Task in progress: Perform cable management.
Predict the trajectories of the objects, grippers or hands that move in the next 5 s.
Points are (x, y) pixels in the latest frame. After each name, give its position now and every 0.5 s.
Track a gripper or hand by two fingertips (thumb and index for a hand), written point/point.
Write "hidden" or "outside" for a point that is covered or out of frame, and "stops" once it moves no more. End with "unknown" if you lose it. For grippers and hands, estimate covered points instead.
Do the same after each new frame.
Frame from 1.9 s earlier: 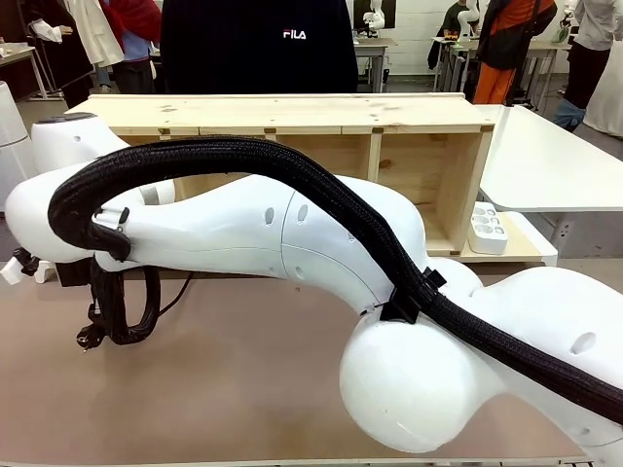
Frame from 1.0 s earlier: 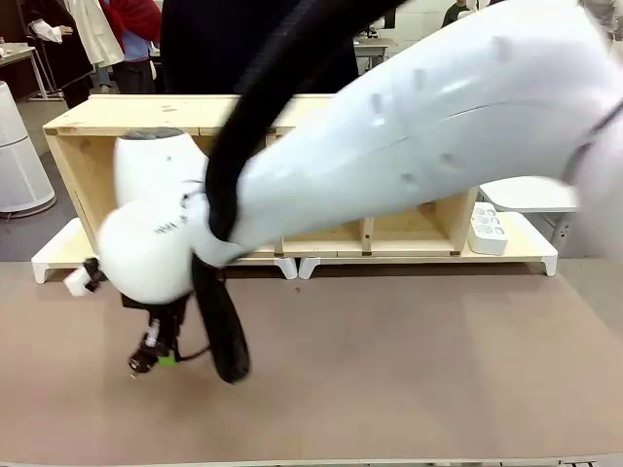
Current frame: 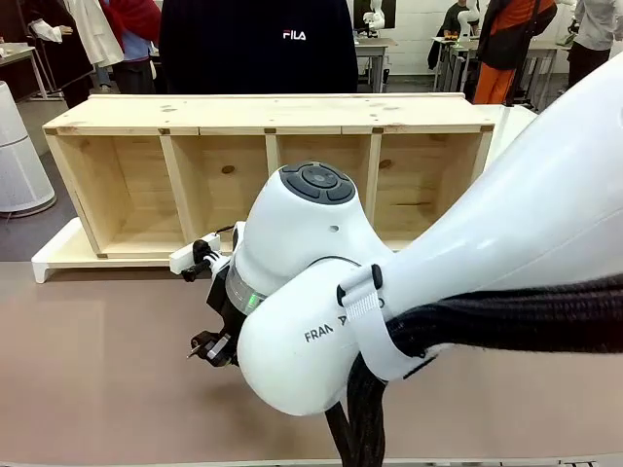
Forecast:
black power cable with plug: (263, 338) (264, 338) (266, 338) (294, 338) (331, 315) (361, 288) (387, 270) (413, 255) (432, 253) (449, 254) (450, 257)
robot's right gripper: (230, 356)/(223, 362) (233, 354)/(226, 360) (233, 354)/(226, 360) (272, 354)/(265, 359) (335, 297)/(327, 300) (384, 256)/(376, 256) (441, 222)/(432, 221) (491, 210)/(482, 208) (534, 207)/(525, 204) (572, 207)/(562, 205) (576, 204)/(565, 204)

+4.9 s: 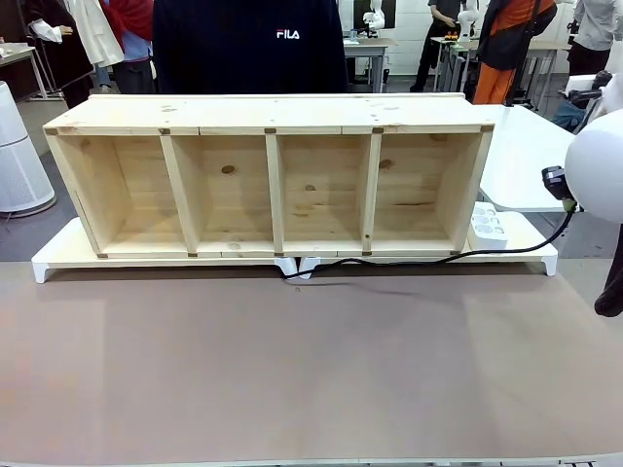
black power cable with plug: (452, 257) (445, 257) (439, 257) (434, 257) stops
robot's right gripper: (579, 206)/(568, 206) (565, 196)/(555, 197) (553, 193)/(544, 193) (538, 189)/(529, 189) (538, 178)/(529, 177) (528, 174)/(520, 173) stops

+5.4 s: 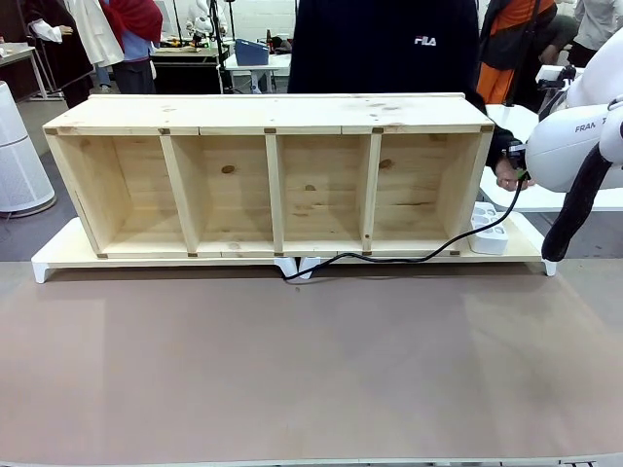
black power cable with plug: (430, 254) (430, 254) (430, 255) (430, 255) (427, 253) (424, 249) (420, 235) (421, 233) (427, 235) (440, 248) (455, 263)
human hand: (499, 182)/(509, 189) (505, 199)/(511, 206) (509, 200)/(515, 207) (506, 199)/(512, 205) (503, 194)/(509, 199) (500, 187)/(508, 191) (493, 170)/(504, 174) (502, 170)/(512, 173) (529, 182)/(540, 185) (530, 156)/(540, 160) (524, 119)/(535, 126)
robot's right gripper: (528, 175)/(519, 175) (528, 175)/(519, 175) (528, 175)/(519, 175) (530, 175)/(513, 174) (545, 176)/(503, 174) (549, 176)/(502, 174) stops

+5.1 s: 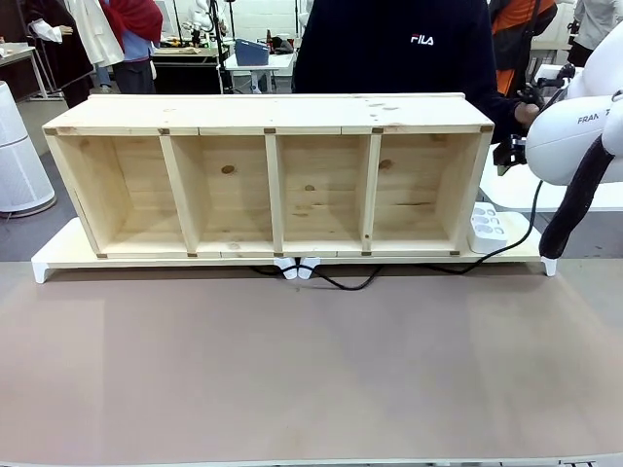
human hand: (523, 112)/(533, 119) (515, 121)/(516, 136) (492, 159)/(498, 167) (481, 193)/(484, 206) (479, 200)/(486, 215) (478, 200)/(485, 214) (478, 201)/(486, 216) (478, 202)/(488, 218) (478, 183)/(486, 194) (478, 167)/(484, 175) outside

